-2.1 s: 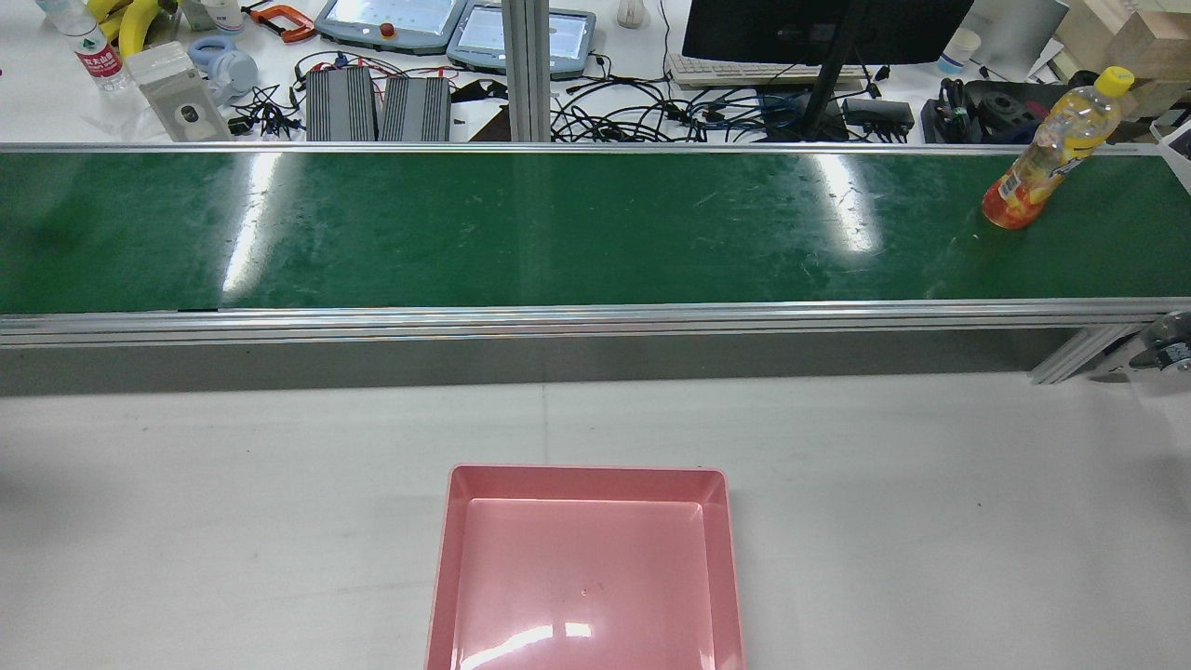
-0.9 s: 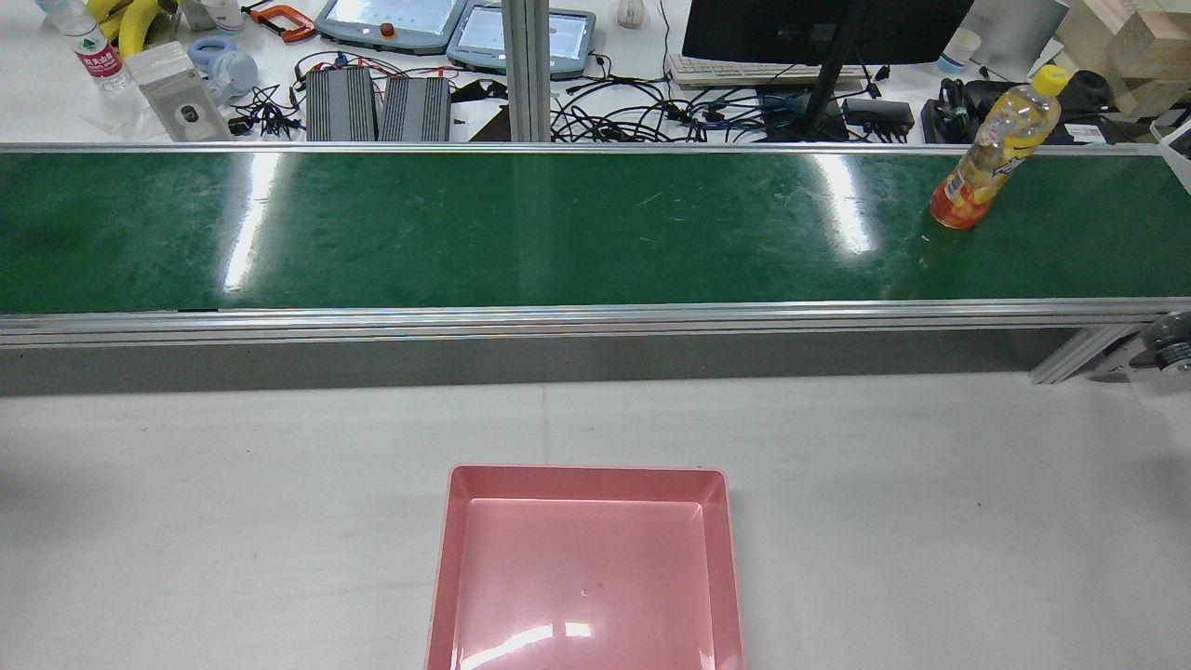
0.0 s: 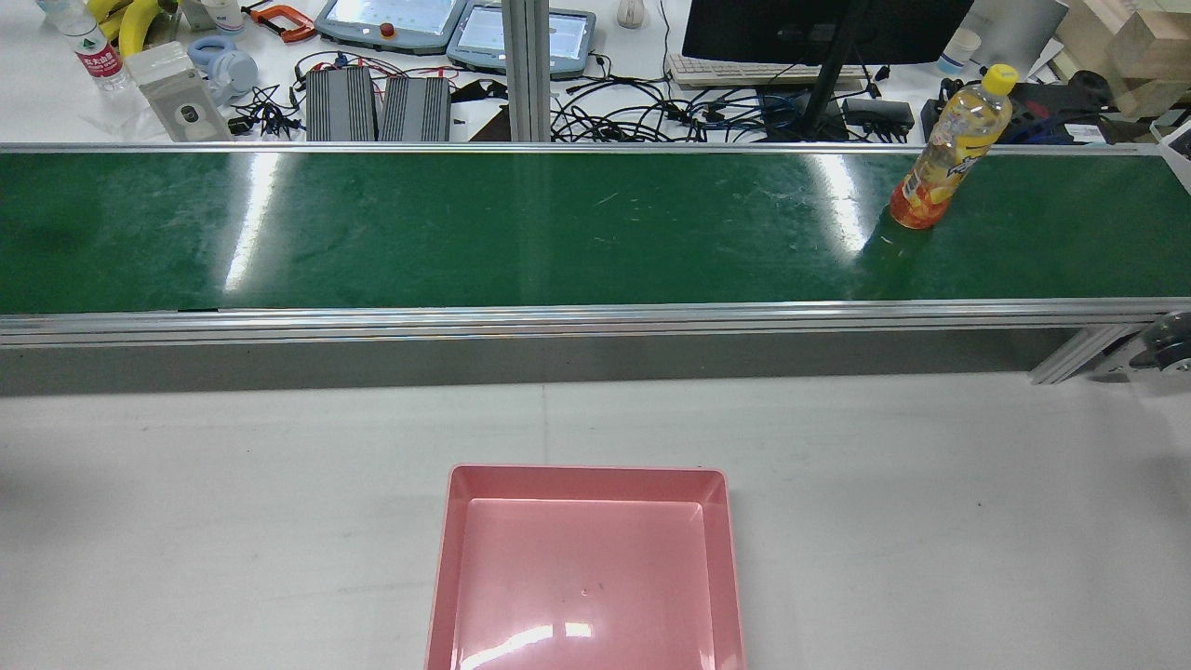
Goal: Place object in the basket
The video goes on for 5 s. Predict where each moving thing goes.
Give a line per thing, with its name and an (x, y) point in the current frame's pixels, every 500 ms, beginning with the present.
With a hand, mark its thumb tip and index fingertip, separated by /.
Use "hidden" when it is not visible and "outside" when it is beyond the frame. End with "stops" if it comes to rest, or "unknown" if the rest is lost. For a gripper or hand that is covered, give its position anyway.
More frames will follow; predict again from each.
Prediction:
plastic bottle with yellow cap: (951, 151) (926, 151) (899, 151) (872, 151) (845, 151) (821, 151) (794, 151) (769, 149) (742, 149) (716, 149) (689, 149)

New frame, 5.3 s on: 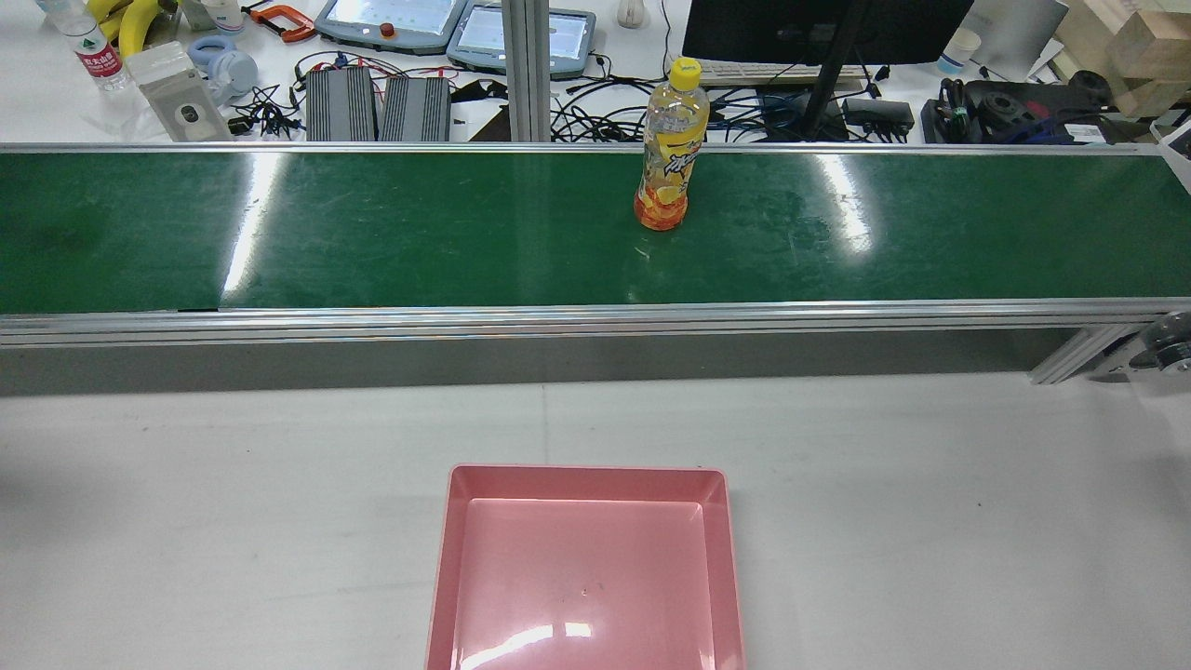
plastic bottle with yellow cap: (672, 149) (645, 149) (617, 149) (590, 149) (562, 149) (534, 149) (504, 149) (476, 149) (449, 148) (420, 147) (388, 146)
five-fingered robot hand: outside outside outside outside outside (0, 102)/(48, 0) (61, 114)/(117, 0) (171, 143)/(221, 15) (225, 146)/(272, 14) (254, 147)/(300, 15) (311, 175)/(357, 46)

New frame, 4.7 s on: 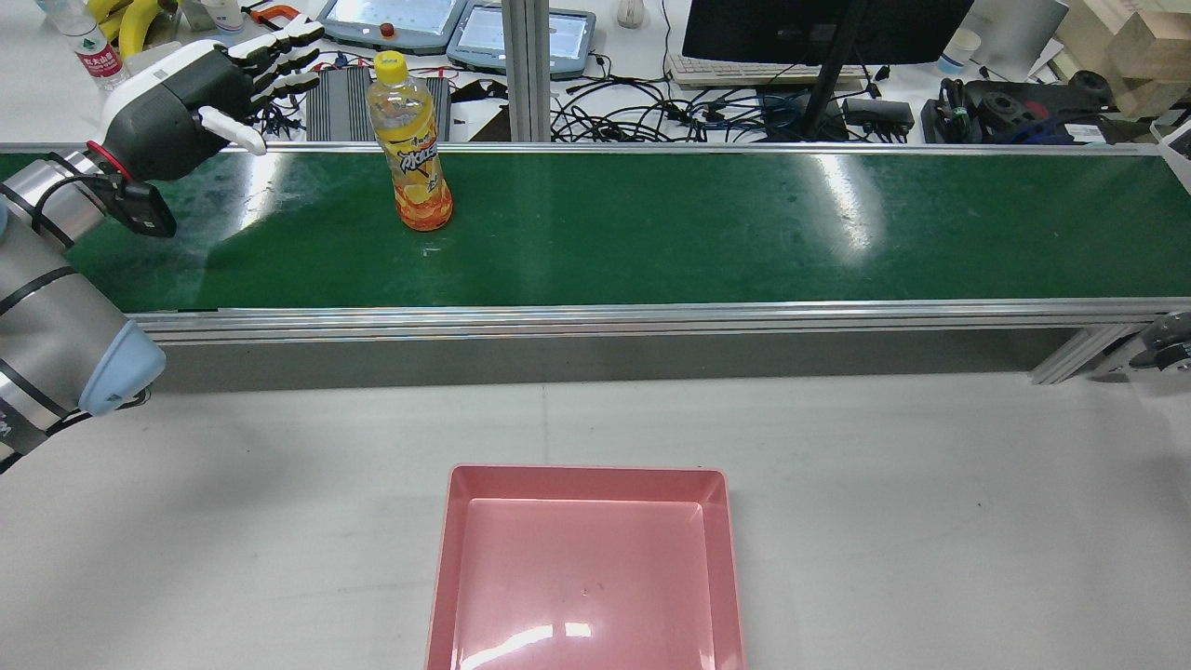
plastic bottle with yellow cap: (409, 147) (377, 145) (354, 145) (347, 139) (362, 137) (461, 235) (559, 332) (619, 426) (601, 491) (559, 525) (547, 551)
five-fingered robot hand: (264, 149)/(309, 17) (336, 188)/(382, 62) (358, 187)/(398, 89) (378, 175)/(398, 139) (380, 166)/(382, 183) (474, 272)/(474, 279) (567, 378)/(566, 374) (621, 478)/(619, 467) (613, 538)/(640, 515) (567, 574)/(665, 478) (516, 620)/(686, 403)

